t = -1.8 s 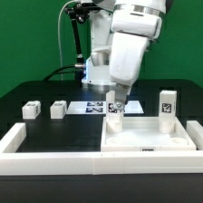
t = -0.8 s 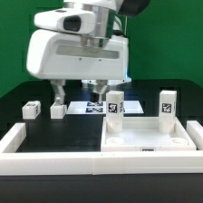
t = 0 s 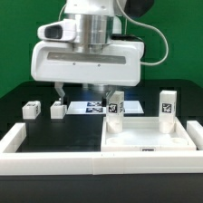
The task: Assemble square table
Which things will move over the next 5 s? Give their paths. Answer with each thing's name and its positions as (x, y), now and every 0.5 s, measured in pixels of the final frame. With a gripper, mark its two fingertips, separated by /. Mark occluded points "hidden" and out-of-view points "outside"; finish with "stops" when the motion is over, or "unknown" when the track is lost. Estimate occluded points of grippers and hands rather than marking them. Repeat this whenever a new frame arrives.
gripper: (65, 105)/(99, 107) (33, 106)/(65, 106) (33, 106)/(66, 107) (40, 106)/(69, 107) (39, 106)/(68, 106) (39, 106)/(66, 106) (41, 107)/(68, 107) (47, 112)/(72, 111) (46, 107)/(72, 105) (46, 109)/(72, 107) (47, 109)/(71, 108)

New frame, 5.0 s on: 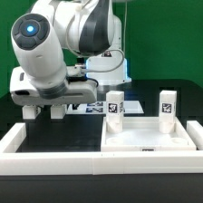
white table leg: (59, 109) (59, 109) (61, 109) (61, 109) (67, 96) (68, 94) (67, 92) (65, 90) (62, 87) (81, 89) (87, 91)
gripper: (47, 109)/(71, 108) (48, 108)/(73, 107) (55, 109)/(66, 108) (56, 109)/(66, 108) (63, 98)/(74, 97) (62, 95)/(74, 94) (60, 91)/(72, 90) (52, 89)/(66, 89) (52, 85)/(66, 85) (75, 88)/(90, 88) (78, 89)/(93, 88)

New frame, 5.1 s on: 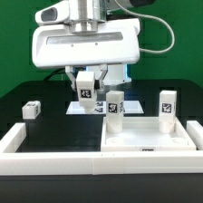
white table leg: (87, 92) (135, 91) (143, 93) (147, 99) (167, 108) (173, 111) (175, 113) (177, 114) (179, 115) (179, 116) (178, 119)
gripper: (78, 89)/(93, 89) (116, 90)/(132, 88) (135, 90)/(152, 88) (139, 97)/(156, 96) (160, 107)/(177, 105) (166, 107)/(183, 105) (166, 112)/(183, 110) (166, 113)/(183, 111) (170, 113)/(187, 112) (170, 114)/(187, 112) (169, 118)/(186, 116)

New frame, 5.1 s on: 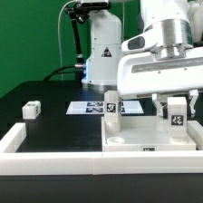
gripper: (169, 118)/(186, 117) (170, 120)/(186, 119) (168, 121)/(189, 119) (160, 122)/(197, 119) (159, 102)/(197, 98) (158, 109)/(196, 103) (157, 109)/(196, 103) (151, 111)/(189, 108) (164, 111)/(187, 110) (167, 111)/(184, 110) (168, 111)/(185, 111)

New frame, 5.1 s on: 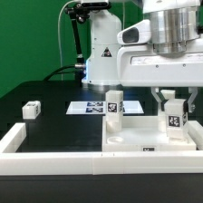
white table leg: (176, 121) (184, 121) (189, 121) (189, 121) (189, 121) (189, 121) (189, 121) (189, 121) (189, 122) (189, 122) (191, 123)
white square tabletop: (146, 135) (153, 136) (156, 136) stops
white table leg: (114, 110) (120, 111) (123, 111) stops
white table leg: (166, 110) (172, 111) (175, 111) stops
gripper: (168, 111)/(185, 111) (179, 110)/(191, 112) (186, 110)/(193, 113) (179, 109)/(201, 115) (172, 113)/outside (169, 115)/outside (170, 115)/outside (180, 114)/(197, 112) (180, 114)/(197, 113) (182, 114)/(196, 115) (186, 113)/(194, 116)

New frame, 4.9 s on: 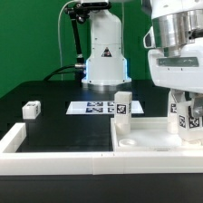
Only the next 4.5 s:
gripper: (185, 113)/(195, 116) (185, 113)/(195, 116) (173, 114)/outside (171, 115)/outside (174, 118)/outside (181, 118)/outside (185, 118)/(201, 116) (185, 116)/(201, 117) (187, 115)/(199, 118) (188, 115)/(201, 119)

